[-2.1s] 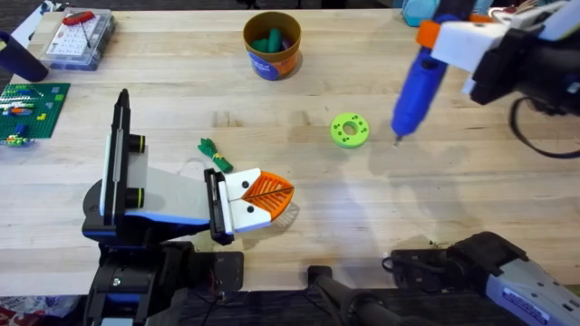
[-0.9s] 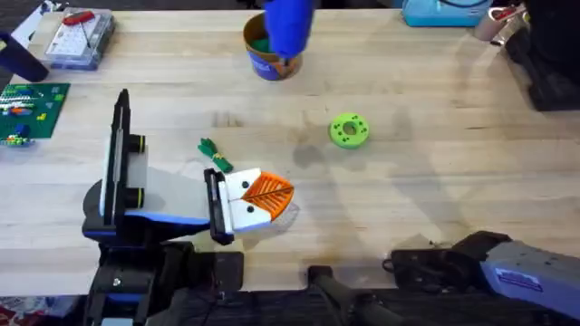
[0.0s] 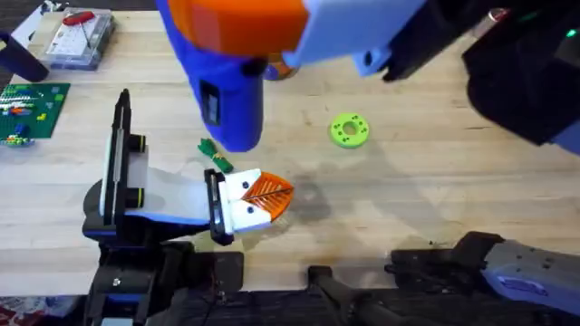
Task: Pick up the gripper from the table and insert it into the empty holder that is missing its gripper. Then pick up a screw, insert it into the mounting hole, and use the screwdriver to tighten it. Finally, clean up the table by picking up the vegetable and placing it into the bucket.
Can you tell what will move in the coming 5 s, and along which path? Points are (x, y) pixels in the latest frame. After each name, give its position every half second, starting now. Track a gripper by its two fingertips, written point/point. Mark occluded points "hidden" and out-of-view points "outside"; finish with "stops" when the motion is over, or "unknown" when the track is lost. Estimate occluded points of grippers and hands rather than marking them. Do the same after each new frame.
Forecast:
blue electric screwdriver: (217, 45) (217, 76) (210, 89) (209, 89) (203, 103) (200, 113) (202, 112) stops
right gripper: (169, 5)/(186, 0) (187, 71)/(188, 5) (188, 118)/(186, 43) (185, 115)/(182, 45) (183, 133)/(181, 70) (183, 145)/(182, 88) (185, 142)/(184, 88) (188, 140)/(187, 88) (189, 138)/(187, 88) stops

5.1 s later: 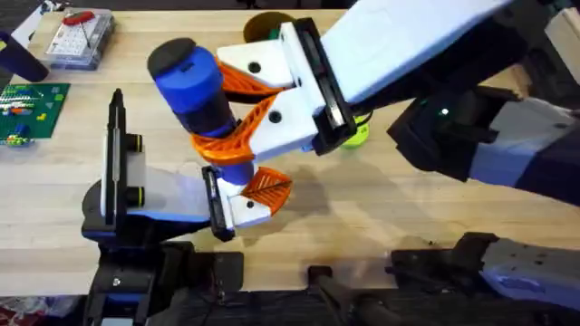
blue electric screwdriver: (207, 114) (206, 115) (206, 116) (206, 117) (206, 117) (207, 117) (206, 116) (202, 104) (192, 77) (181, 51) (251, 44)
right gripper: (191, 136)/(188, 88) (190, 136)/(188, 89) (190, 137)/(187, 89) (190, 136)/(187, 90) (190, 136)/(187, 90) (190, 136)/(188, 90) (190, 135)/(187, 89) (176, 113)/(179, 74) (144, 64)/(159, 40) (111, 14)/(140, 7) (205, 12)/(225, 2)

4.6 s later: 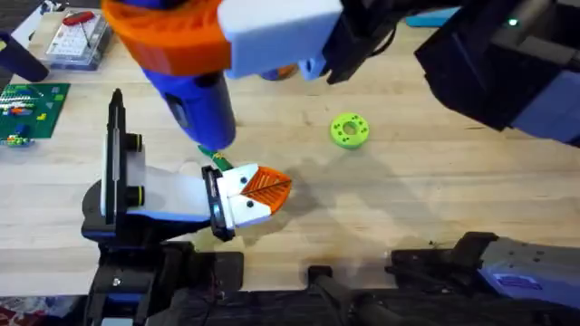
blue electric screwdriver: (179, 45) (269, 44) (325, 55) (372, 70) (409, 84) (404, 91) stops
left gripper: (291, 178)/(292, 182) (291, 178)/(292, 182) (290, 177)/(291, 181) (290, 175)/(291, 179) (288, 172)/(291, 179) (281, 160)/(294, 185) (253, 124)/(287, 160) (203, 89)/(252, 98) (220, 91)/(234, 96) (219, 91)/(233, 96) (212, 91)/(234, 95)
right gripper: (104, 5)/(136, 0) (230, 14)/(247, 3) (299, 36)/(311, 23) (352, 60)/(364, 48) (393, 83)/(405, 70) (384, 94)/(400, 75) (385, 79)/(400, 58) (424, 69)/(434, 49) (426, 110)/(437, 92) (426, 110)/(437, 92) (426, 112)/(446, 93)

